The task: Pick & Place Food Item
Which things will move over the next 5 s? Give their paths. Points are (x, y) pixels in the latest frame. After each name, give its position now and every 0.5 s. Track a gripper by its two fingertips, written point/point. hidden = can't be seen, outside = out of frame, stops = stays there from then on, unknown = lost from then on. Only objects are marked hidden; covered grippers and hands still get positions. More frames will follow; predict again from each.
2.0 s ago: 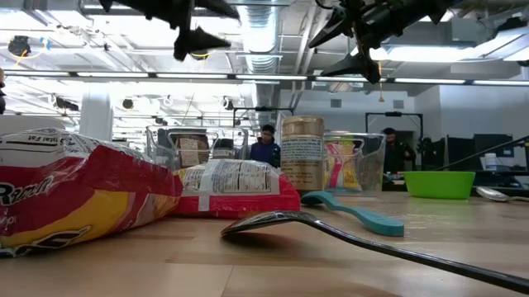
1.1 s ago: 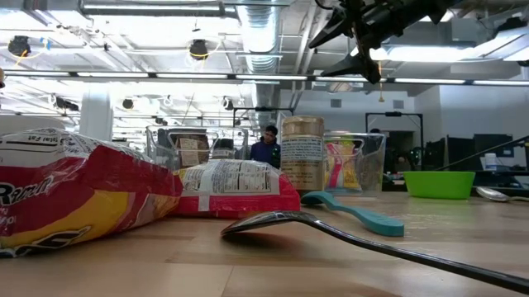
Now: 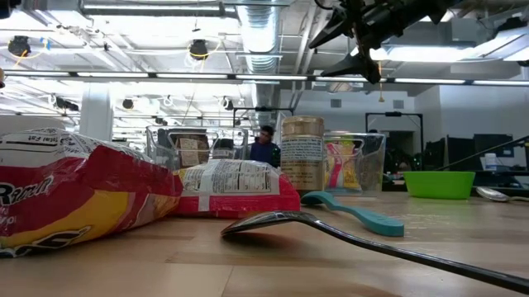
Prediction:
robot's left gripper: outside outside outside outside outside outside outside (88, 11)/outside (66, 5)/outside (29, 48)/outside (34, 50)/outside

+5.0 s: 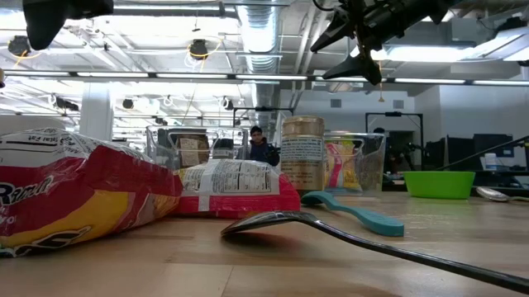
robot's left gripper: (34, 50)/outside (32, 86)/outside (28, 101)/outside (3, 135)/outside (1, 147)/outside outside outside outside outside outside outside

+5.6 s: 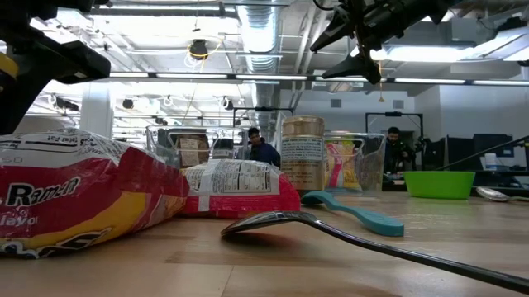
yellow-lidded spice jar: (0, 103) (0, 102) (0, 91) (22, 50) (132, 5) (202, 4) (215, 27) (210, 75) (196, 131) (193, 147) (191, 156)
robot's left gripper: outside outside outside (15, 88)/outside outside outside (214, 33)/(222, 20) (212, 77)/(221, 69) (196, 132)/(205, 131) (193, 143)/(203, 143) (188, 153)/(198, 153)

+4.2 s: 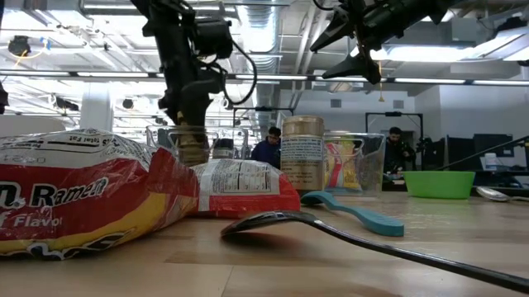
yellow-lidded spice jar: (193, 143) (193, 150) (189, 159) stops
robot's left gripper: (191, 141)/(200, 140) (193, 144)/(203, 144) (186, 158)/(195, 158) (187, 159)/(200, 158) (190, 150)/(204, 148) (195, 116)/(208, 109) (205, 62)/(216, 43) (220, 11)/outside outside stops
robot's right gripper: (311, 51)/(321, 76) (311, 51)/(321, 76) (311, 51)/(321, 76) (311, 51)/(321, 76) (311, 51)/(321, 76) (311, 51)/(321, 76) (311, 51)/(321, 76) (311, 51)/(321, 76) (312, 52)/(322, 76) (312, 43)/(320, 70) (330, 48)/(338, 74)

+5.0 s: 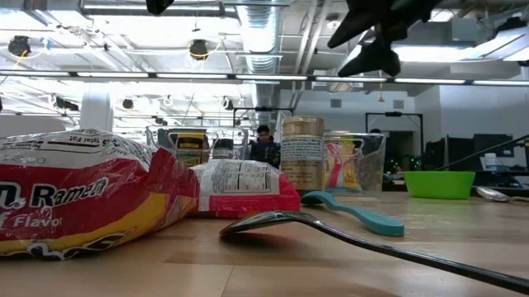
tan spice jar with white label: (303, 159) (303, 159) (303, 159) (303, 159) (303, 159) (303, 159) (303, 159) (303, 159) (297, 159) (287, 159) (277, 159)
robot's right gripper: (330, 48)/(338, 74) (352, 49)/(363, 75) (362, 146)/(378, 155) (368, 176)/(383, 180) (365, 174)/(380, 179) (338, 139)/(355, 139) (338, 146)/(357, 155) (330, 160)/(347, 162) (317, 159)/(332, 160) (284, 185)/(304, 188) (269, 170)/(289, 172)

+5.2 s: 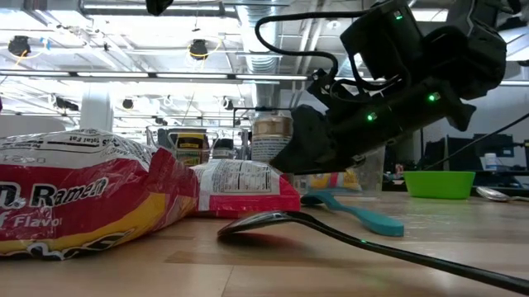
tan spice jar with white label: (273, 159) (273, 159) (273, 159) (273, 159) (274, 159) (276, 160) (277, 161) (278, 161) (277, 153) (276, 119) (272, 68)
robot's right gripper: (269, 170)/(289, 172) (269, 170)/(289, 172) (268, 170)/(290, 172) (264, 166)/(292, 175) (255, 168)/(282, 175) (256, 173)/(281, 176) (262, 180)/(282, 181) (263, 180)/(282, 181) (263, 179)/(281, 180) (259, 147)/(276, 150) (263, 77)/(273, 88)

